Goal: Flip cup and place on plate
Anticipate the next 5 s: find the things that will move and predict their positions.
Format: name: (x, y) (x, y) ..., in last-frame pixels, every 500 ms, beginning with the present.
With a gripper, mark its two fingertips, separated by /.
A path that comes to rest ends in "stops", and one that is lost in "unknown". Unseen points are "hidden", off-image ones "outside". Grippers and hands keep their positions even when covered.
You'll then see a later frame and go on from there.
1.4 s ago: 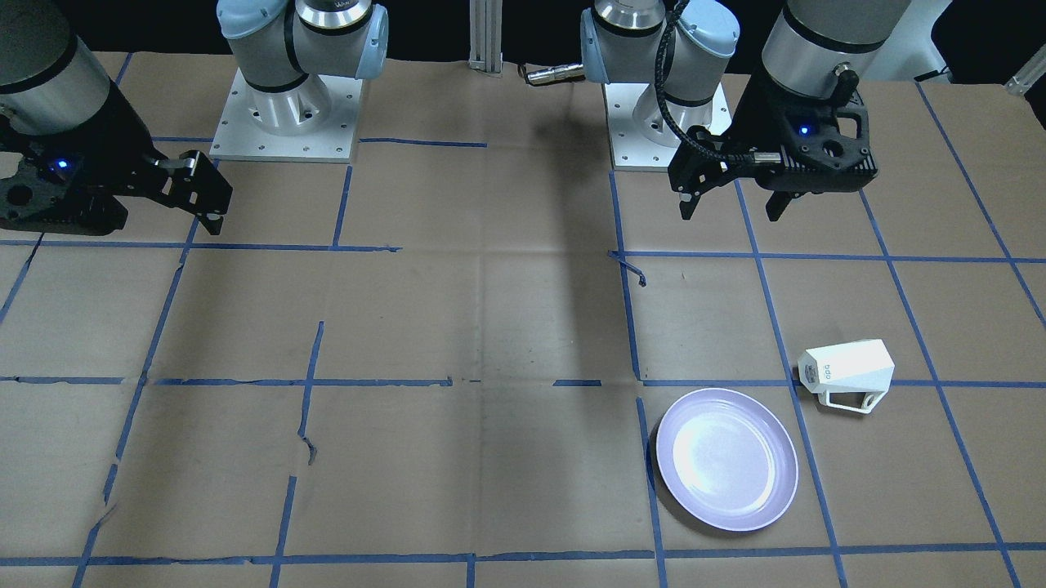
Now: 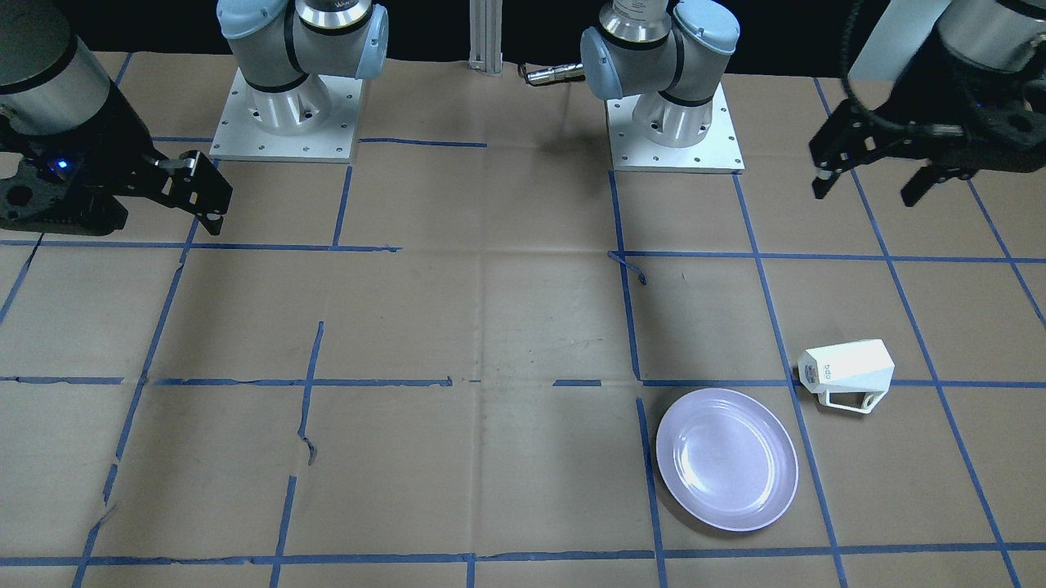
white faceted cup with handle: (847, 372) (847, 372) (847, 372) (847, 372) (847, 372) (846, 373) (842, 375) (839, 378) (838, 382) (816, 401) (764, 433)
robot's left gripper: (892, 204)/(811, 198) (1007, 219)/(941, 202) (1001, 285)/(962, 266) (949, 336)/(929, 318) (913, 356)/(899, 336) (894, 364)/(881, 343) (871, 371)/(861, 353) (861, 368)/(858, 363) (876, 363)/(874, 362) (821, 385)/(818, 383) (752, 419)/(748, 417)

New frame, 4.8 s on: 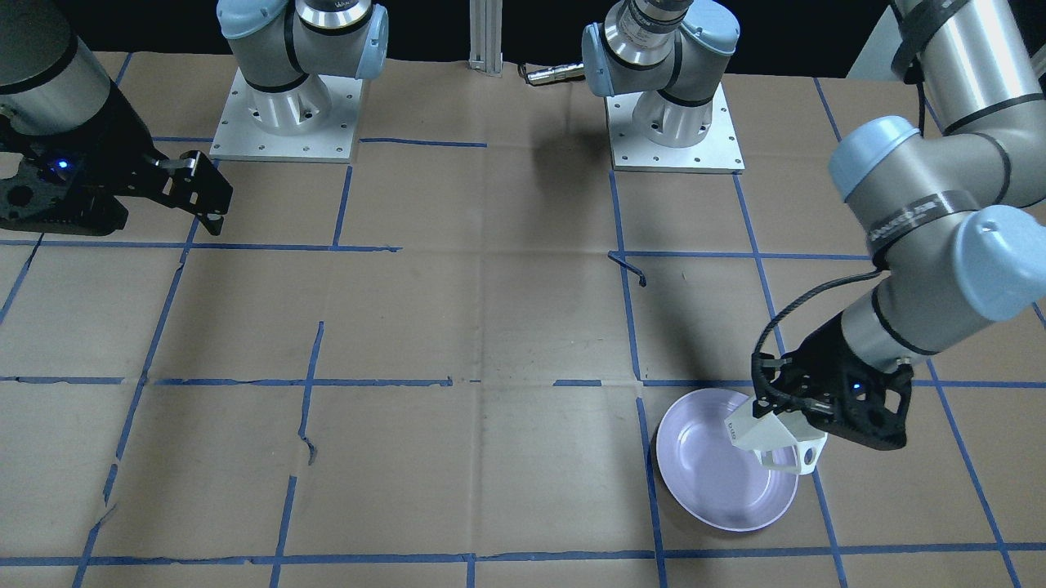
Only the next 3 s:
white faceted cup with handle: (775, 431) (742, 437) (740, 433) (739, 427) stops
robot's left gripper: (767, 410)/(764, 409) (726, 425)/(722, 424) (715, 417)/(708, 415) (749, 417)/(693, 398) (767, 336)/(693, 323) (738, 254)/(660, 246) (726, 238)/(648, 228)

